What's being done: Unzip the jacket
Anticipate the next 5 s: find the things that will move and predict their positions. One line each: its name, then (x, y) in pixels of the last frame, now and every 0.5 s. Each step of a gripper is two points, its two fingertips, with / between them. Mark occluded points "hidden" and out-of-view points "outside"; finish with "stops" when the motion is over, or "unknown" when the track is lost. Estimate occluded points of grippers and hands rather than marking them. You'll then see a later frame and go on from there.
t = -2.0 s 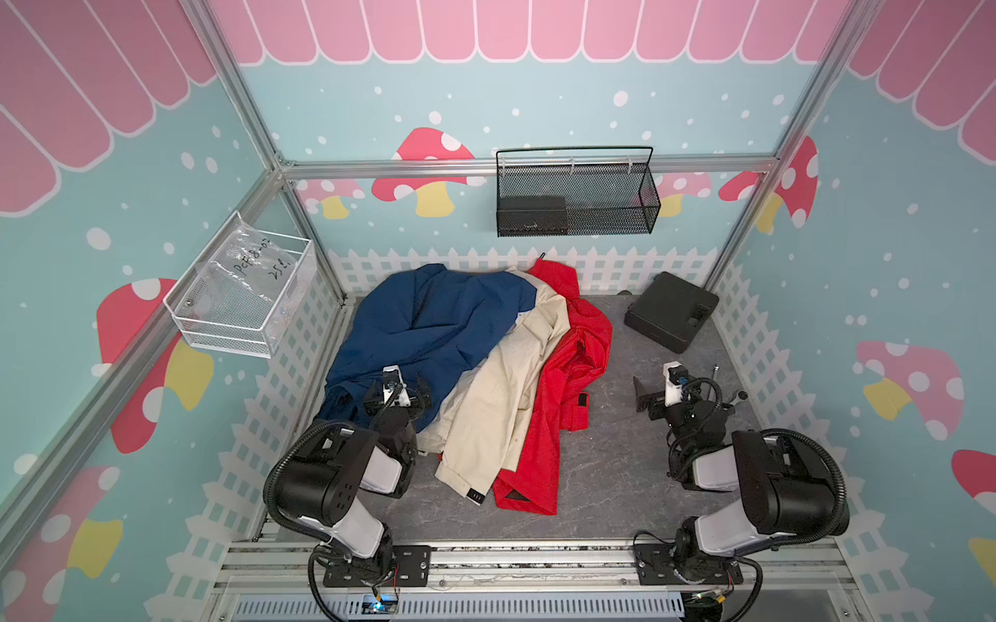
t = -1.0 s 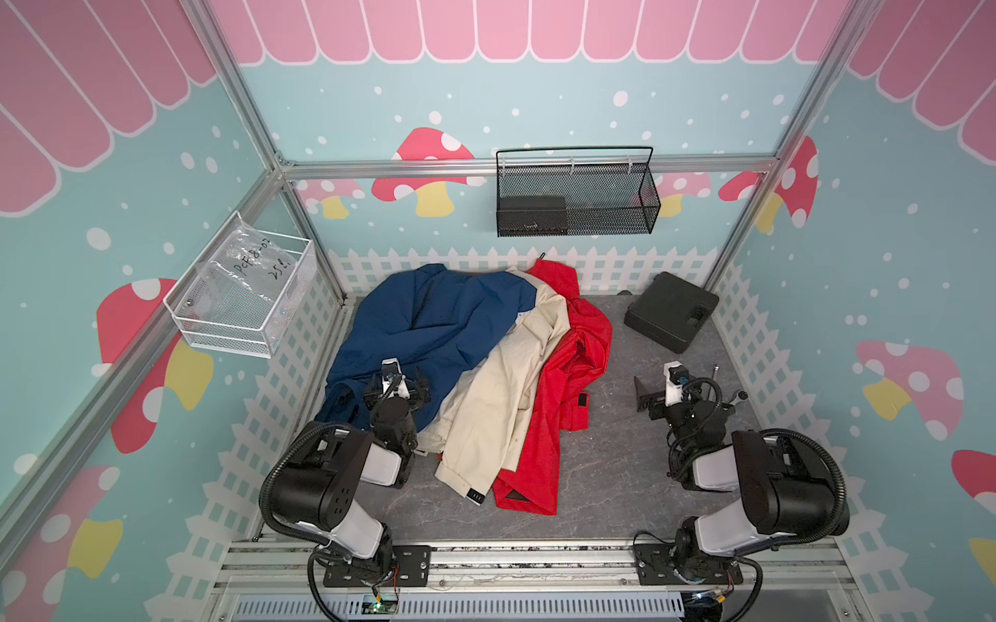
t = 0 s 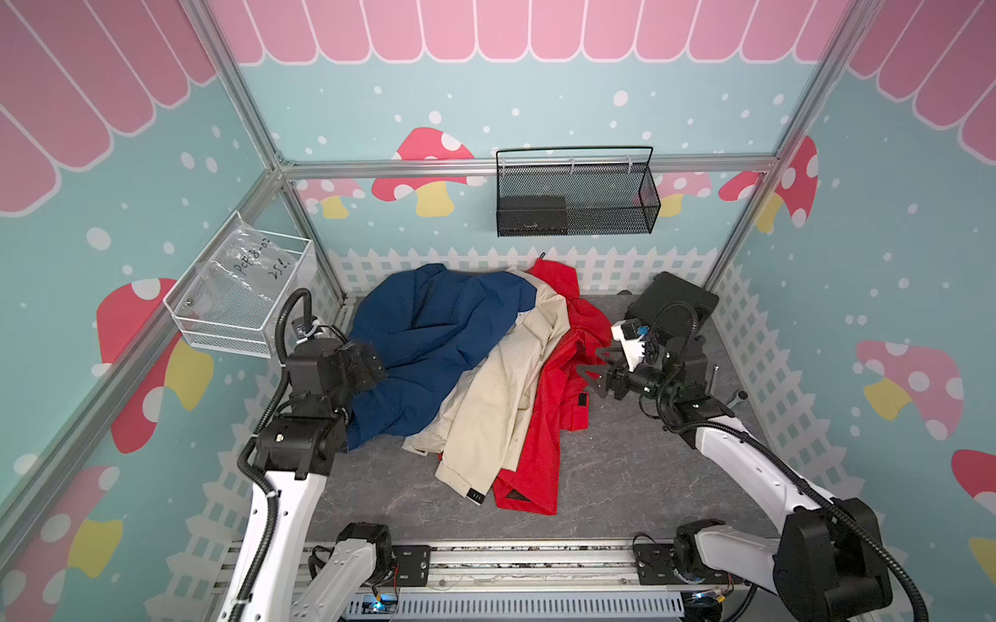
blue jacket: (417, 342) (417, 342) (417, 342) (417, 342) (420, 339) (420, 318) (421, 307) (425, 300) (426, 295) (426, 292) (423, 286)
robot's left gripper: (322, 367)/(370, 348) (341, 431)/(372, 402) (361, 426)/(382, 404) (363, 437)/(380, 418) (370, 379)/(371, 379) (354, 247)/(354, 247) (364, 216)/(364, 216) (378, 205)/(378, 204) (381, 193)/(381, 193) (383, 190)/(383, 189) (375, 178)/(375, 177)
robot's right gripper: (578, 367)/(595, 352) (562, 380)/(576, 366) (552, 382)/(565, 369) (551, 378)/(564, 365) (551, 374)/(564, 360) (533, 366)/(545, 330) (481, 393)/(487, 356) (463, 375)/(478, 346) (452, 379)/(468, 356) (442, 372)/(457, 360) (445, 353)/(446, 353)

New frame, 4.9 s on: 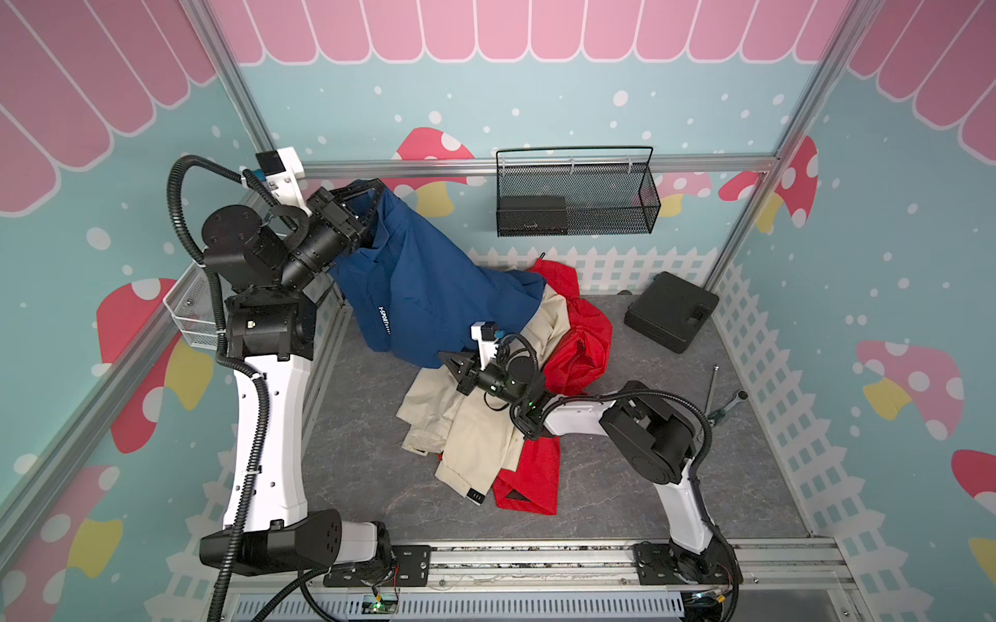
blue jacket: (426, 291) (411, 265) (392, 265) (417, 308) (480, 381) (488, 391) (489, 390) (489, 390) (486, 389) (482, 385) (477, 380)
robot's left gripper: (381, 184)/(381, 184) (240, 81)/(240, 81) (133, 19)/(133, 19) (245, 6)/(244, 6) (445, 216)/(468, 195) (404, 293)/(431, 274) (405, 387)/(428, 367) (420, 400)/(439, 379) (433, 389)/(438, 382) (413, 371)/(414, 370) (402, 369)/(415, 355)
robot's right gripper: (440, 352)/(441, 351) (508, 234)/(509, 233) (592, 234)/(592, 231) (573, 236)/(573, 235) (589, 288)/(612, 282) (596, 318)/(622, 304) (585, 325)/(612, 310) (560, 340)/(586, 321) (566, 344)/(578, 335) (622, 282)/(623, 281) (602, 290)/(632, 283)

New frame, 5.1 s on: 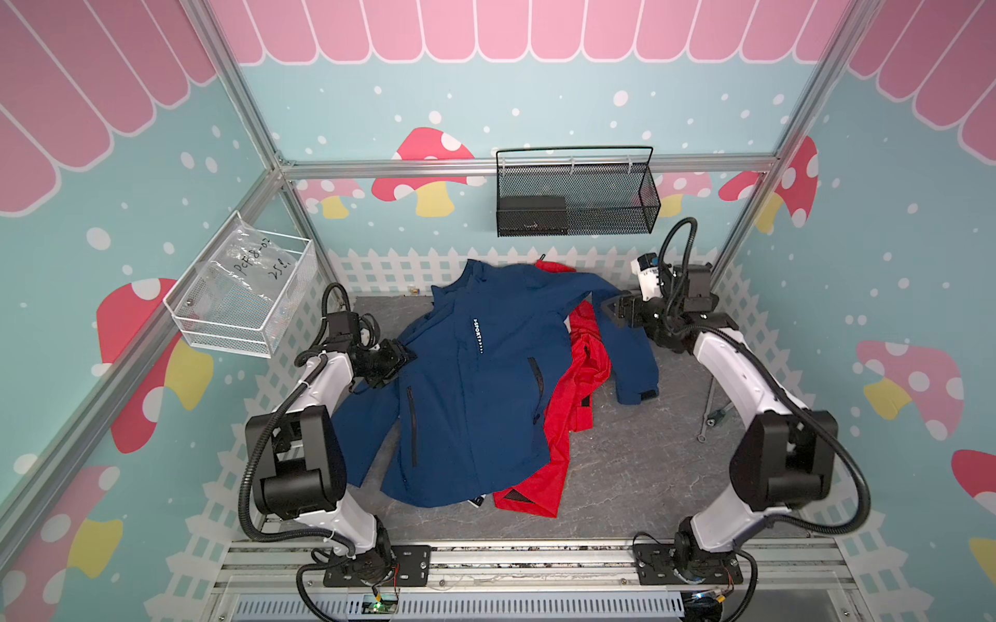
robot's left gripper: (400, 372)/(415, 357) (400, 406)/(417, 388) (391, 413)/(408, 395) (396, 414)/(411, 396) (398, 413)/(413, 396) (401, 412)/(415, 395) (408, 396)/(420, 379) (411, 394)/(423, 378) (412, 394)/(424, 378) (413, 394)/(424, 378) (440, 381)/(443, 377)
robot's right gripper: (603, 305)/(628, 301) (584, 363)/(596, 362) (565, 368)/(576, 367) (559, 362)/(569, 361) (566, 345)/(567, 344) (578, 366)/(596, 363) (564, 439)/(573, 439) (557, 450)/(565, 452) (554, 447)/(560, 450) (563, 445)/(564, 446) (587, 446)/(588, 446)

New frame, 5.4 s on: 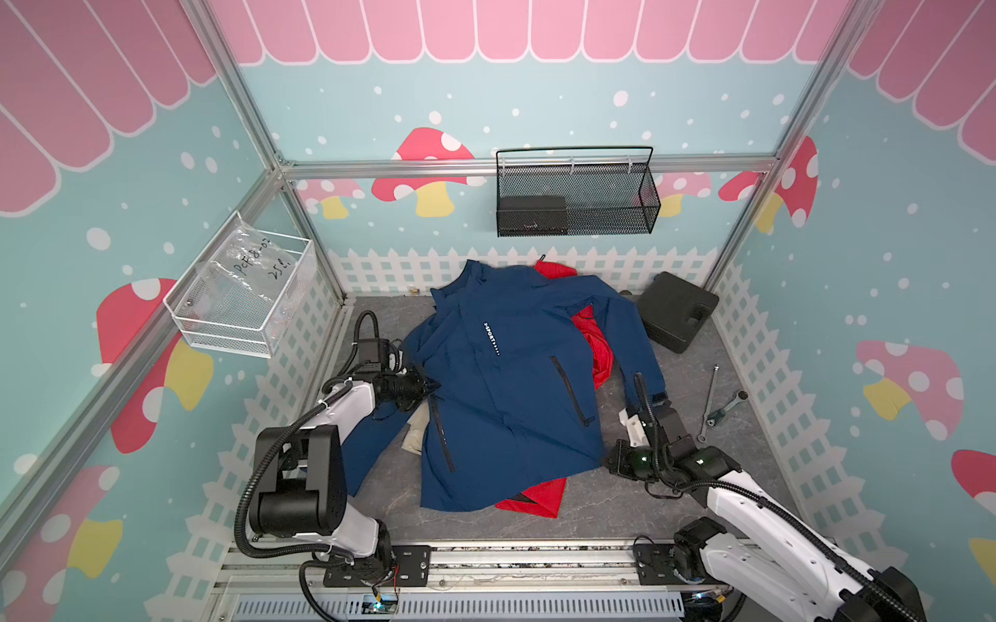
robot's left gripper: (438, 387)/(438, 386) (438, 404)/(439, 403) (420, 378)/(438, 363) (420, 331)/(439, 320) (429, 315)/(443, 305) (441, 303)/(443, 301) (442, 287)/(442, 287) (445, 276)/(445, 276) (447, 268)/(447, 268) stops
robot's right gripper: (602, 461)/(603, 461) (607, 479)/(608, 479) (584, 425)/(606, 428) (525, 338)/(543, 331) (510, 324)/(525, 317) (503, 321)/(517, 312) (496, 312)/(508, 302) (475, 305)/(487, 292) (458, 291)/(471, 279) (458, 282)/(469, 275) (463, 277)/(467, 275)

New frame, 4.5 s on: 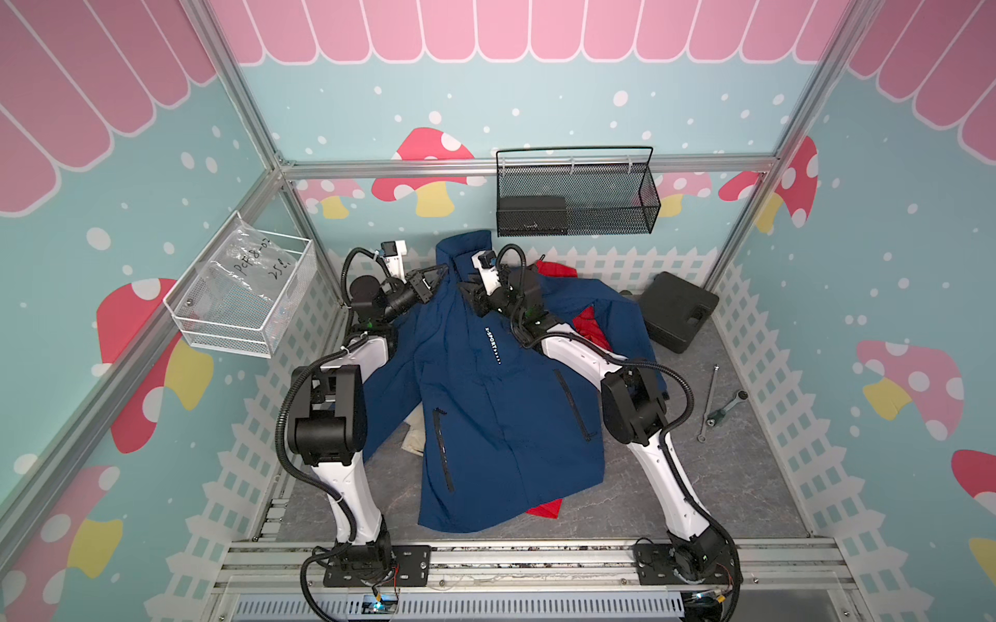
robot's left gripper: (447, 266)/(447, 266) (446, 265)/(447, 265) (439, 270)/(447, 269) (427, 256)/(444, 266) (454, 272)/(464, 291) (462, 279)/(466, 293) (466, 281)/(466, 281) (465, 266)/(465, 267) stops
robot's right gripper: (459, 282)/(469, 275) (463, 277)/(467, 275) (466, 280)/(467, 280) (481, 288)/(481, 287) (484, 295)/(485, 294) (484, 296)/(484, 295) (491, 287)/(492, 287) (493, 273)/(493, 272) (491, 283)/(496, 274) (495, 298)/(503, 283) (471, 296)/(479, 280)

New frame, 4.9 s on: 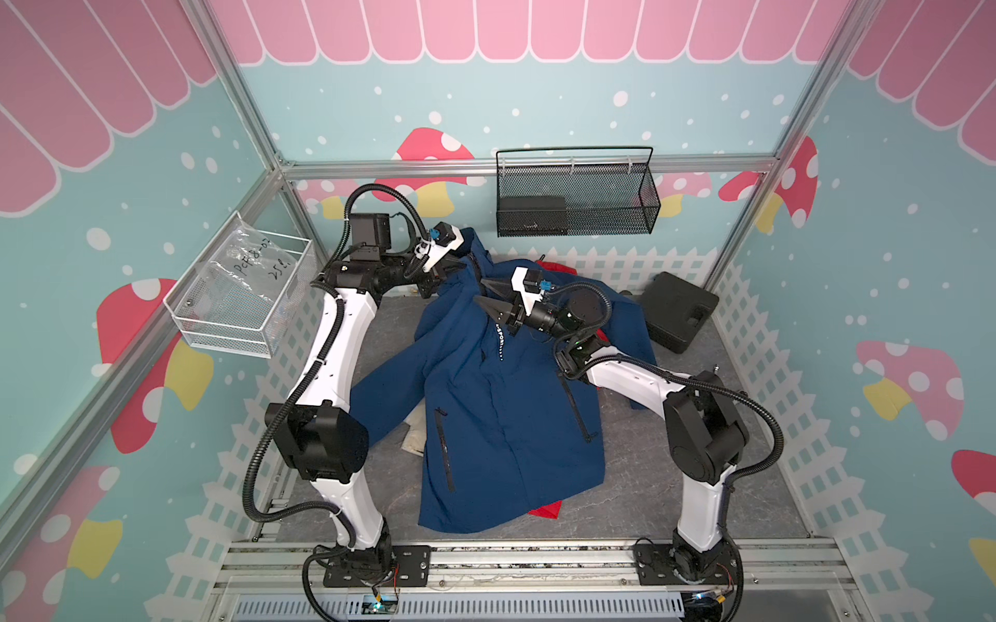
robot's right gripper: (474, 295)/(482, 280) (471, 289)/(480, 277) (472, 272)/(479, 265) (473, 271)/(477, 266) (475, 269)/(477, 267) (475, 270)/(479, 266) (475, 271)/(479, 266) (477, 269)/(480, 266) (479, 267)/(480, 266) (488, 266)/(489, 265) (490, 275)/(491, 274)

